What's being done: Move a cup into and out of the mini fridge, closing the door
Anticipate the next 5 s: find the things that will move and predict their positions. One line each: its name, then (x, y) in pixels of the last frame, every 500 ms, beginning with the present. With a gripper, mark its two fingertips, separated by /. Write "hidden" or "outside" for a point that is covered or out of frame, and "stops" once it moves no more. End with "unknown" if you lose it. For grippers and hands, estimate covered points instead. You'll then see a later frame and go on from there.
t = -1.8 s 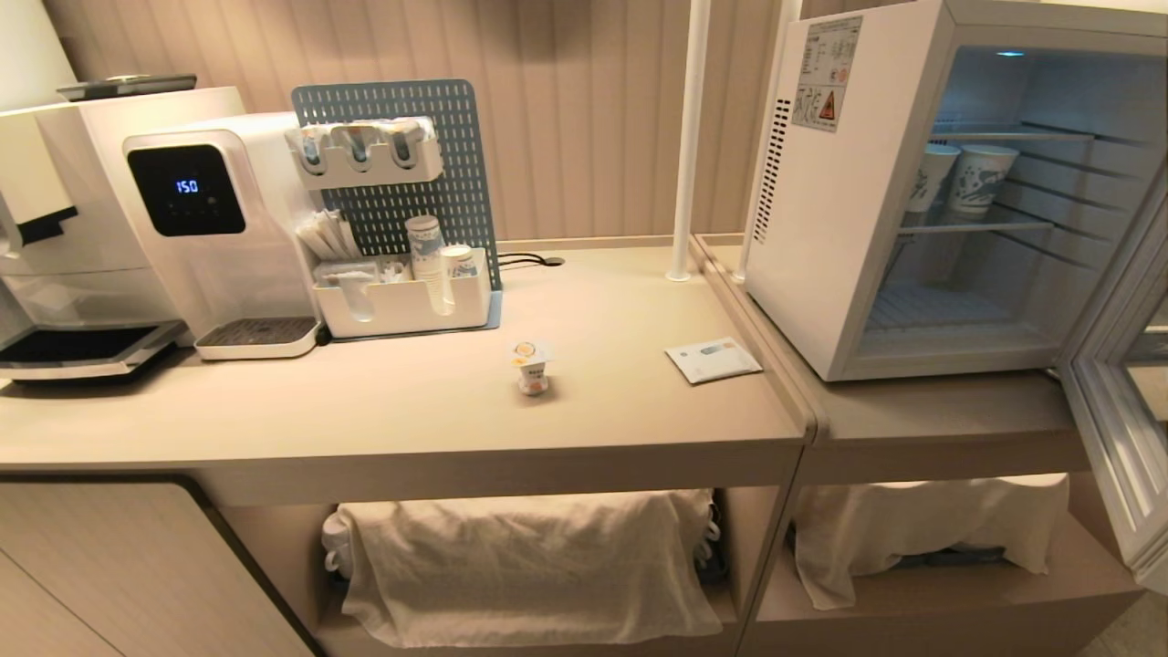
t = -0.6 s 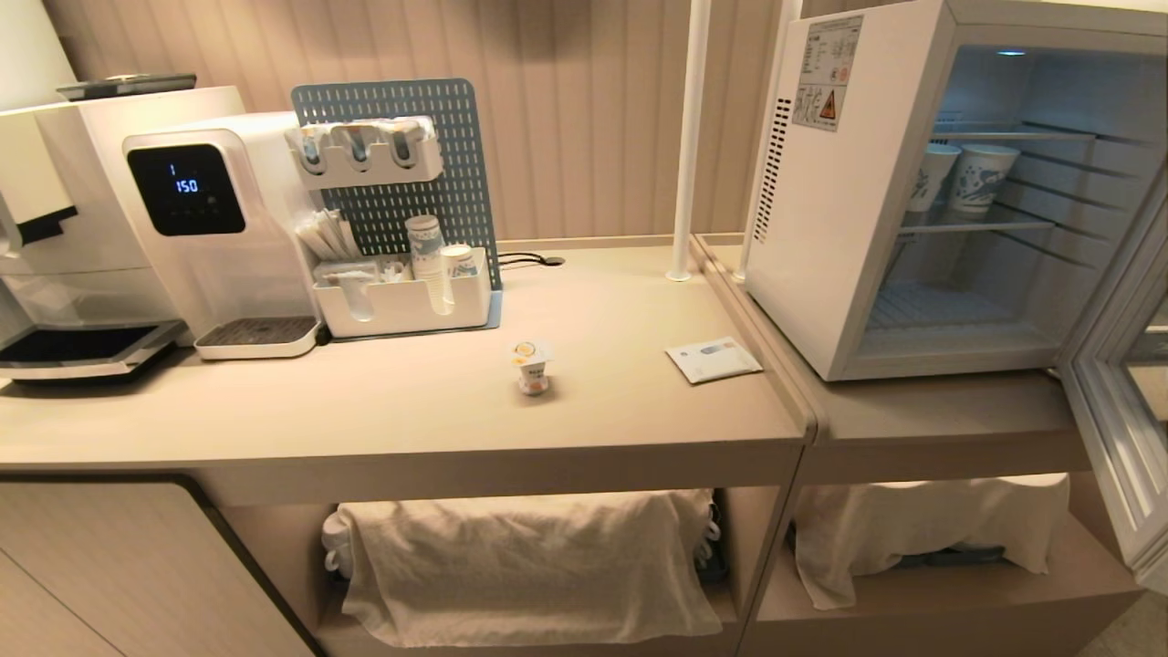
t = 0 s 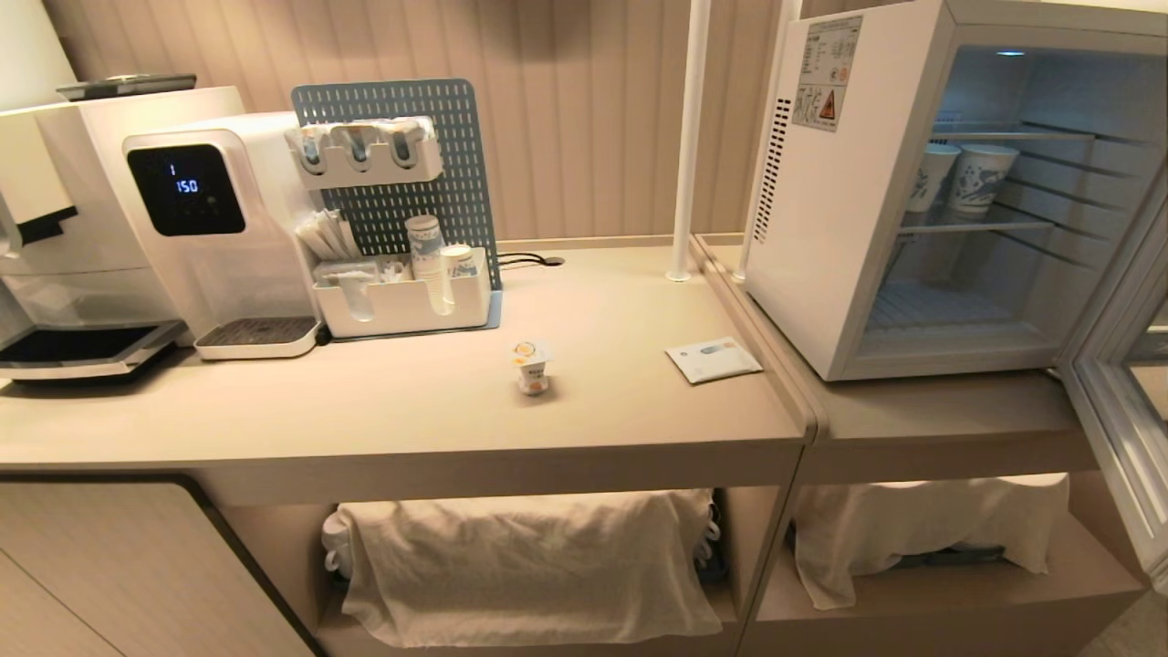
mini fridge door: (1137, 387) (1139, 370) (1139, 365) (1139, 360) (1139, 352) (1139, 344) (1139, 339) (1139, 333) stops

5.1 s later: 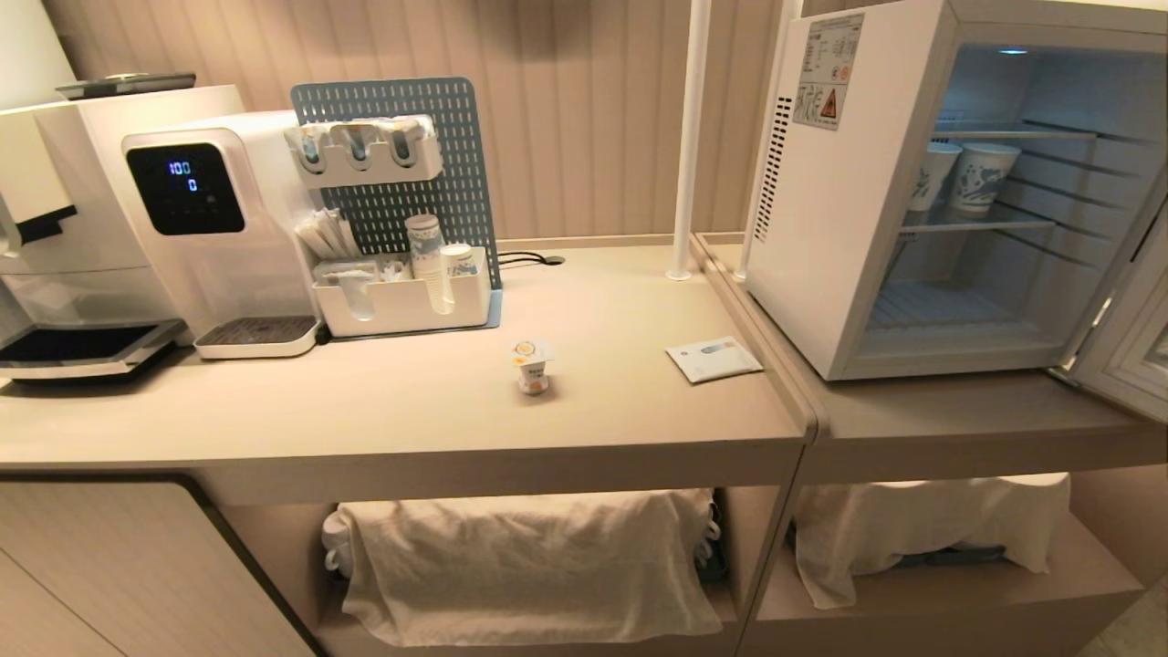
small yogurt cup: (531, 369) (531, 369) (531, 369) (531, 369) (531, 369) (531, 369) (531, 369) (531, 369) (531, 369) (540, 368) (560, 367)

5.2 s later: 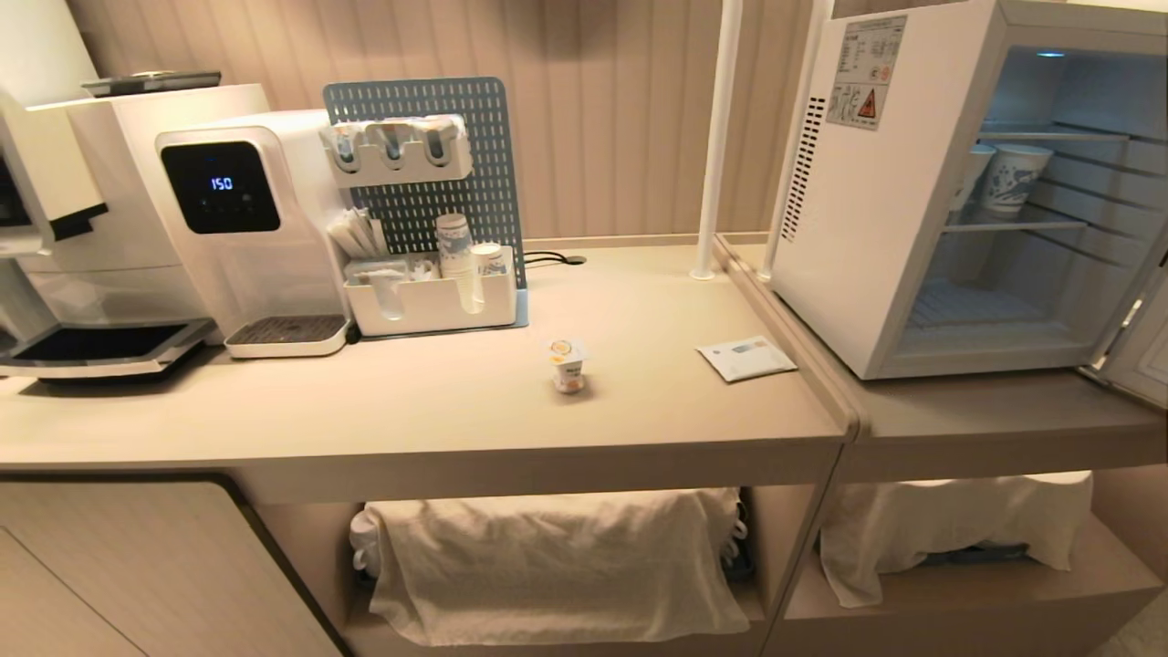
small yogurt cup: (568, 367) (635, 365) (702, 363) (763, 361) (792, 358) (814, 384) (833, 407) (826, 414) (806, 416) (786, 418) (797, 439)

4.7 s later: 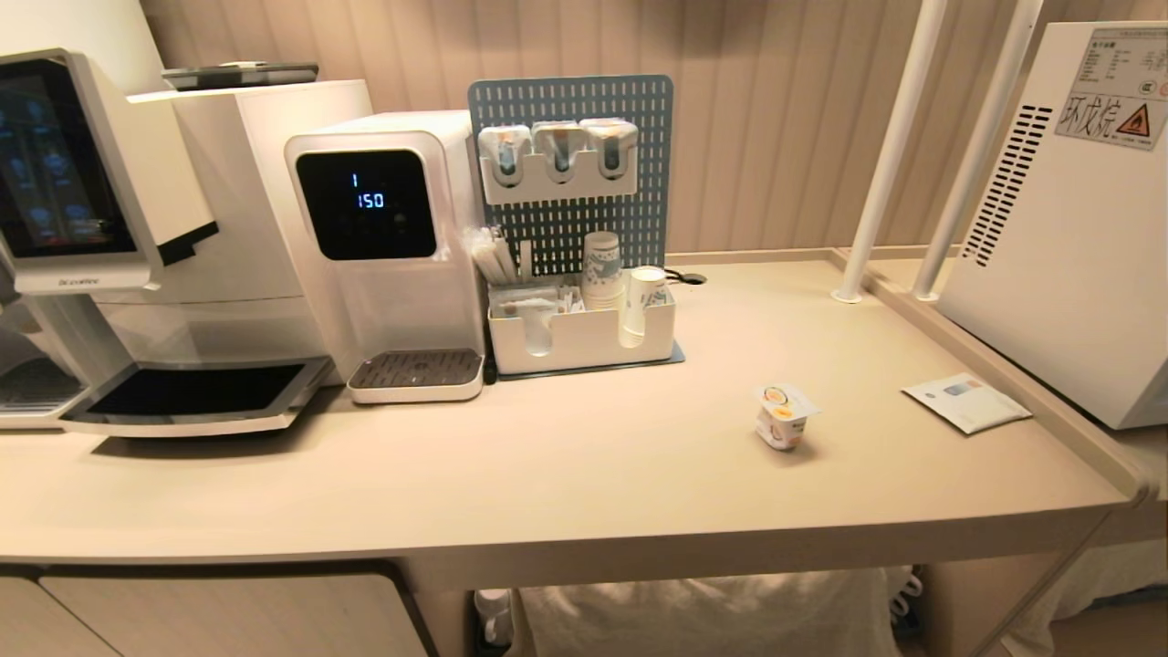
small yogurt cup: (785, 418) (808, 457) (812, 465) (812, 465) (805, 453) (798, 440) stops
robot's right gripper: outside outside outside outside outside outside outside outside outside (1067, 579)/(1068, 579) (971, 552)/(974, 552)

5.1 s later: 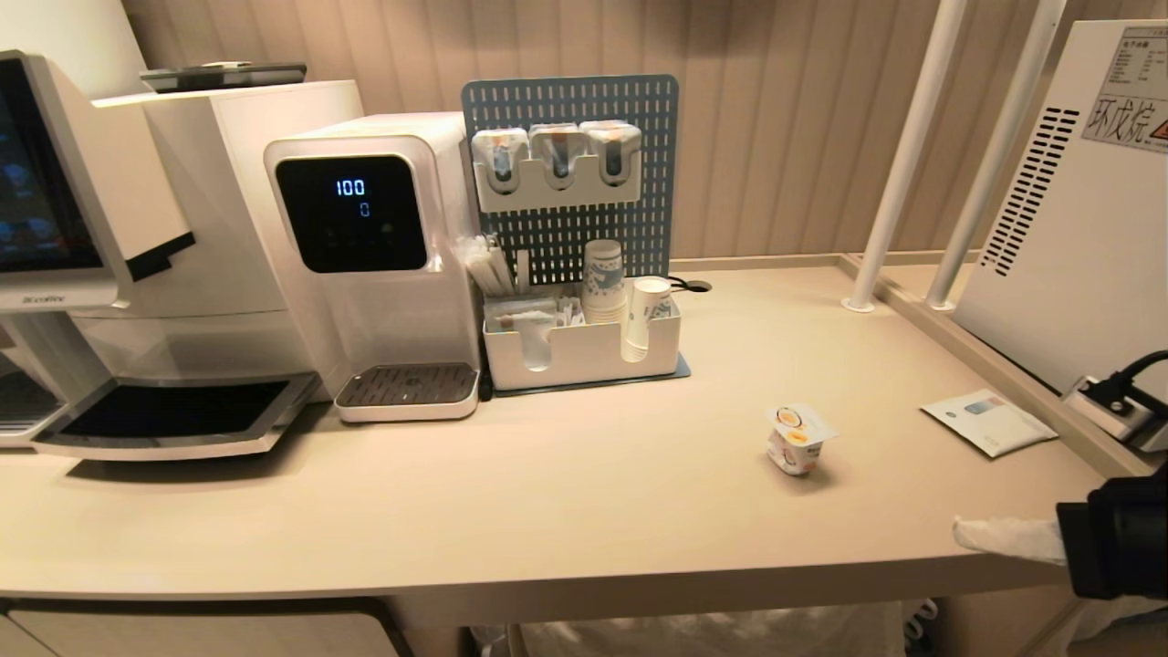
robot's right gripper: (960, 544)/(961, 544) (915, 535)/(916, 535) (895, 509)/(897, 509) (876, 491)/(879, 491) (854, 487)/(856, 487) (828, 474)/(830, 474) (824, 497)/(826, 497) (830, 498)/(833, 498) (847, 489)/(849, 489) (853, 496)/(857, 496) (821, 497)/(876, 490)

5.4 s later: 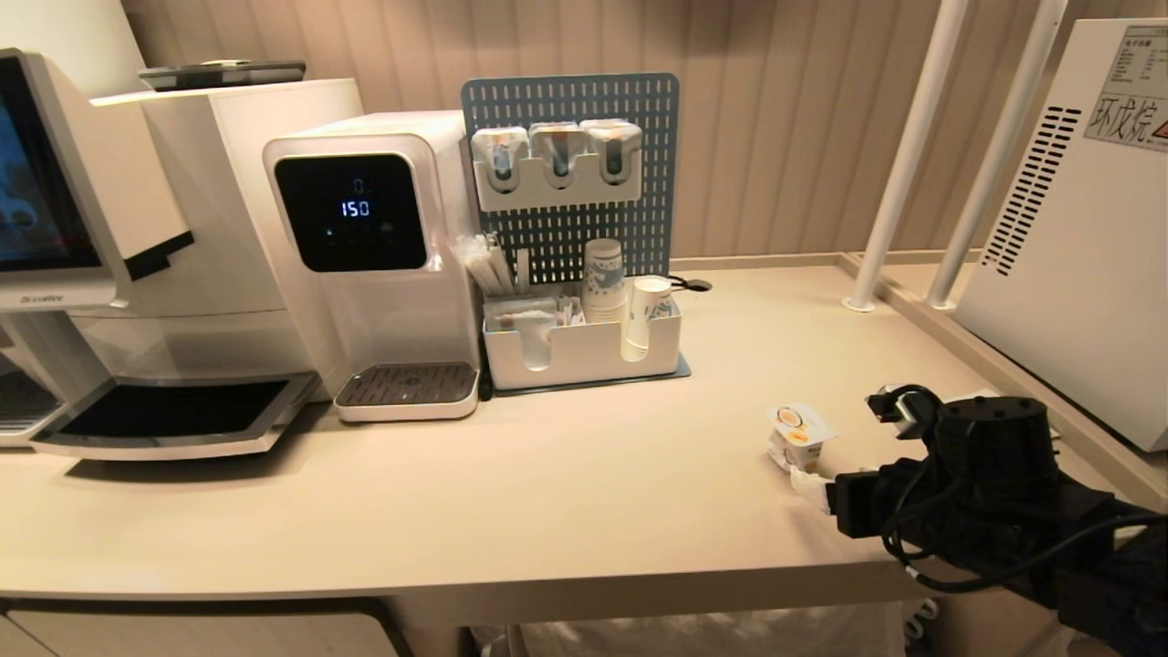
small yogurt cup: (798, 440) (798, 440) (798, 440) (798, 440) (798, 440) (803, 439) (810, 436) (825, 426) (859, 422) (922, 419) (986, 422)
robot's right gripper: (802, 488)/(873, 480) (775, 470)/(851, 463) (763, 469)/(841, 462) (762, 459)/(840, 452) (763, 450)/(842, 443) (784, 453)/(826, 449) (794, 450)/(831, 447) (804, 437)/(842, 434) (830, 432)/(870, 428) (894, 430)/(940, 425) (974, 442)/(1028, 439)

